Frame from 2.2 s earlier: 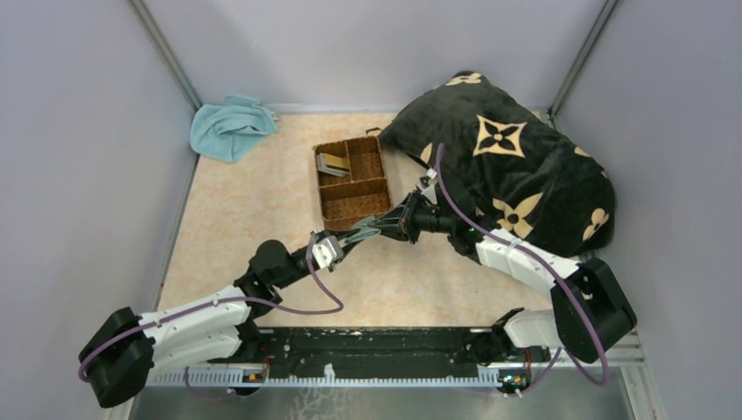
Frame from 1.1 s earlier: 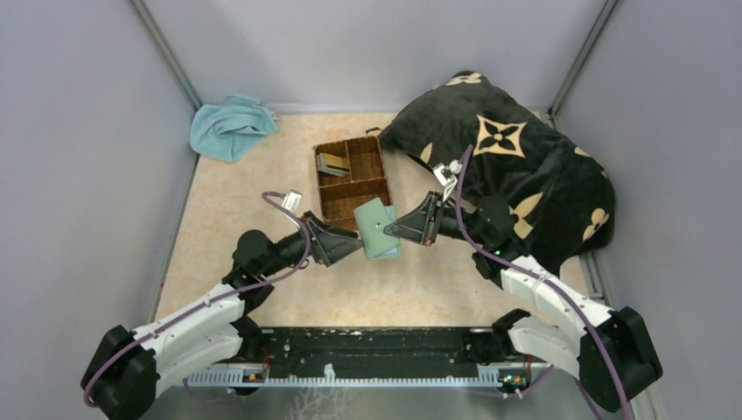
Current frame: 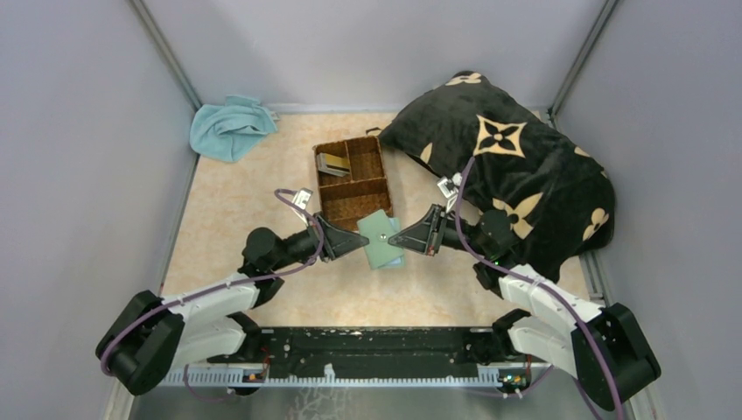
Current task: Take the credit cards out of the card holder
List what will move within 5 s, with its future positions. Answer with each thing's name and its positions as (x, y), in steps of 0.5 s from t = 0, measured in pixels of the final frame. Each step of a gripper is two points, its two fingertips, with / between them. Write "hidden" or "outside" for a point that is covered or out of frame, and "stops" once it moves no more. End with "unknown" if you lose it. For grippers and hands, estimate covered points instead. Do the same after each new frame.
green card holder: (380, 239) (385, 256) (385, 247) (385, 242) (384, 242) (382, 240) (381, 235) (382, 234) (384, 238) (388, 242) (390, 241)
robot's left gripper: (368, 239)/(368, 239) (373, 256)/(373, 256) (375, 247)/(375, 247) (376, 242)/(376, 242) (375, 242)/(375, 242) (372, 242)/(372, 242) (368, 235)/(368, 235) (369, 236)/(369, 236) (371, 236)/(371, 236) (375, 241)/(375, 241) (376, 241)/(376, 241)
robot's right gripper: (389, 239)/(389, 239) (401, 236)/(409, 233) (388, 249)/(399, 244) (386, 245)/(403, 237) (382, 240)/(396, 234) (388, 237)/(388, 237) (415, 227)/(415, 227) (409, 229)/(430, 224) (406, 231)/(421, 225) (399, 235)/(410, 228) (400, 234)/(400, 234)

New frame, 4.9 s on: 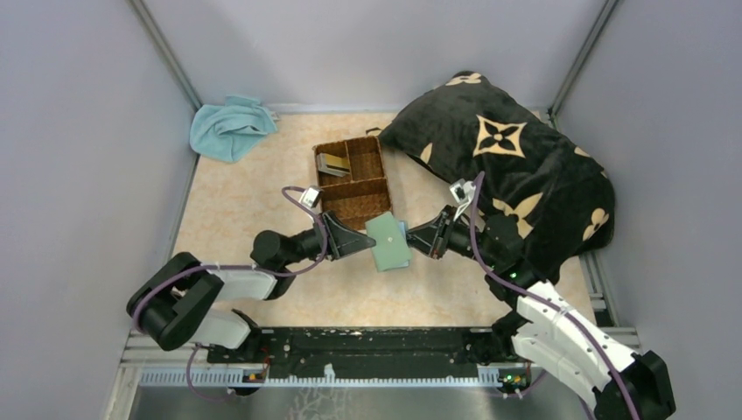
green card holder: (388, 241) (401, 240) (410, 230) (409, 235) (409, 248) (413, 264) (415, 265) stops
robot's left gripper: (376, 241)/(376, 241) (377, 239)/(376, 241) (377, 226)/(384, 231) (402, 244)/(413, 251) (370, 230)/(387, 238) (374, 242)/(391, 249) (384, 257)/(396, 263) (390, 263)/(402, 269) (396, 268)/(406, 273) (411, 261)/(420, 266) (408, 267)/(416, 271)
robot's right gripper: (399, 234)/(400, 234) (412, 231)/(412, 231) (426, 221)/(426, 221) (424, 222)/(424, 222) (422, 236)/(422, 236) (436, 257)/(436, 257) (437, 259)/(437, 259) (438, 259)/(438, 259) (439, 260)/(439, 260) (438, 259)/(438, 260) (439, 255)/(446, 257)

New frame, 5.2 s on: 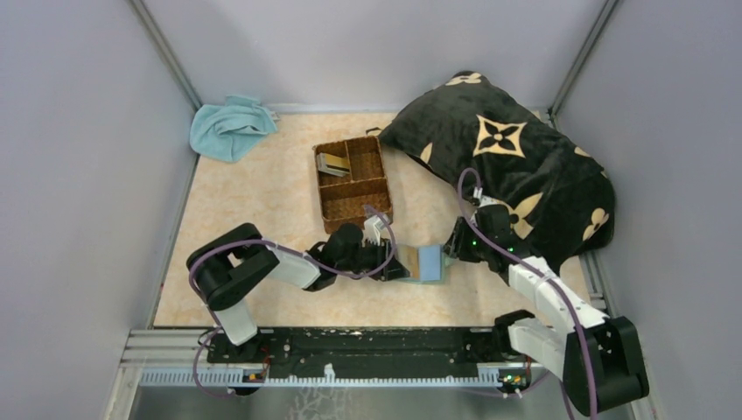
robot's left gripper: (405, 272)/(409, 274) (406, 274)/(407, 274) (392, 272)/(399, 275) (394, 262)/(400, 265) (396, 259)/(400, 261) (390, 274)/(394, 276) (394, 273)/(398, 274) stops
robot's right gripper: (443, 249)/(453, 250) (427, 244)/(427, 244) (423, 263)/(423, 263) (425, 265)/(425, 265) (428, 266)/(428, 266) (421, 267)/(421, 267) (419, 264)/(426, 264) (416, 268)/(422, 269) stops

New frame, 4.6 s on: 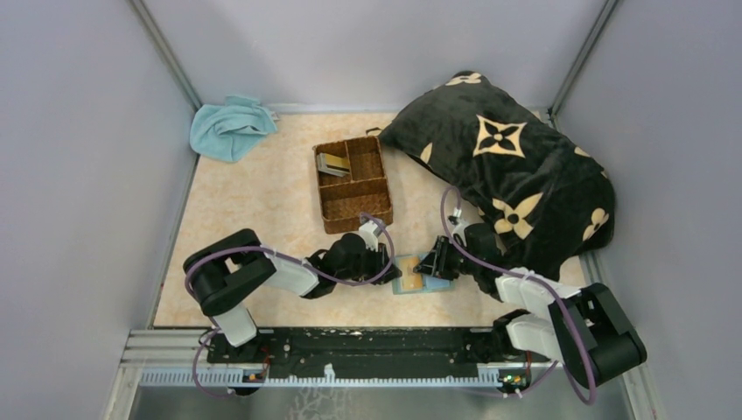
green card holder: (422, 274) (422, 275) (422, 278) (423, 286) (423, 294) (424, 295) (422, 286) (418, 278) (413, 277) stops
robot's left gripper: (398, 272)/(401, 273) (399, 272)/(402, 273) (400, 272)/(403, 273) (405, 264)/(408, 265) (406, 273)/(409, 274) (416, 263)/(418, 263) (411, 263)/(413, 263) (393, 270)/(395, 270) (384, 268)/(386, 268) (394, 272)/(396, 272) (391, 275)/(393, 275)
robot's right gripper: (413, 269)/(418, 270) (413, 270)/(417, 271) (412, 271)/(416, 272) (408, 278)/(411, 279) (402, 263)/(405, 263) (412, 266)/(412, 266) (419, 293)/(419, 293) (422, 268)/(422, 268) (418, 259)/(421, 259) (413, 270)/(420, 271) (408, 273)/(415, 273)

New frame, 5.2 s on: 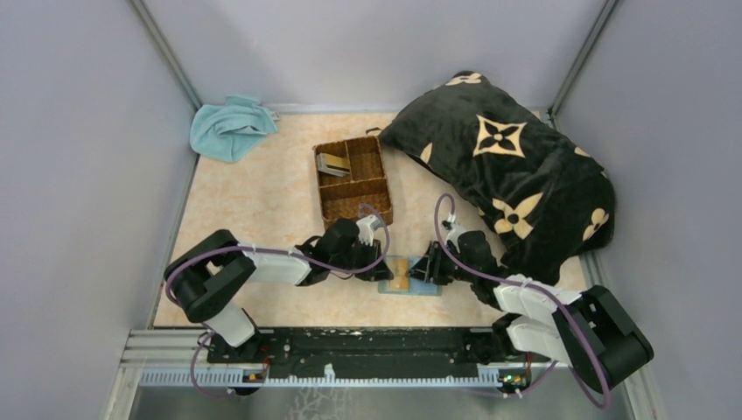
green card holder: (410, 276) (410, 276) (410, 276) (408, 270) (406, 263) (401, 257) (403, 261) (405, 273) (405, 285) (404, 286) (402, 279)
robot's right gripper: (407, 273)/(414, 274) (402, 273)/(409, 273) (400, 272)/(407, 273) (400, 269)/(406, 270) (396, 263)/(401, 263) (386, 262)/(390, 262) (397, 266)/(402, 265) (395, 273)/(400, 273) (398, 282)/(402, 283) (401, 282)/(405, 282) (398, 272)/(402, 273)

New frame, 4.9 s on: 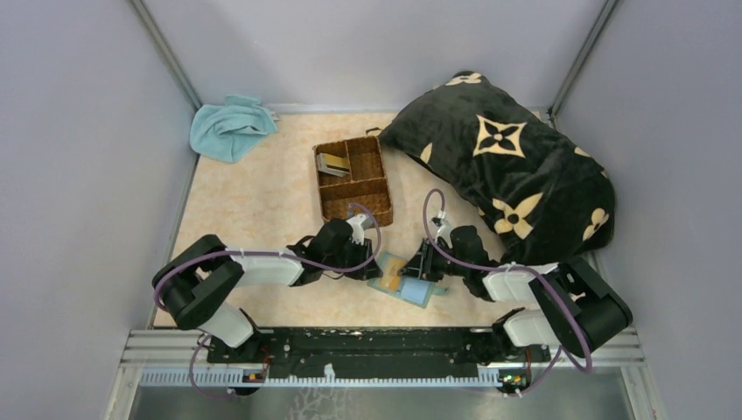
green card holder: (402, 280) (402, 276) (402, 273) (402, 271) (401, 268) stops
orange credit card: (393, 274) (391, 272) (393, 270) (394, 268) (401, 266) (408, 262) (401, 264) (394, 266) stops
robot's left gripper: (377, 272)/(381, 273) (378, 272)/(380, 272) (378, 272)/(380, 272) (377, 271)/(380, 272) (374, 268)/(376, 268) (371, 266)/(377, 267) (363, 227)/(377, 232) (370, 213)/(374, 216) (375, 246)/(374, 250) (378, 257)/(378, 261) (383, 246)/(382, 251)
robot's right gripper: (398, 272)/(402, 272) (392, 267)/(395, 268) (387, 271)/(390, 272) (382, 270)/(386, 271) (396, 268)/(400, 269) (410, 266)/(410, 266) (421, 249)/(421, 249) (397, 264)/(397, 264) (386, 272)/(386, 272) stops

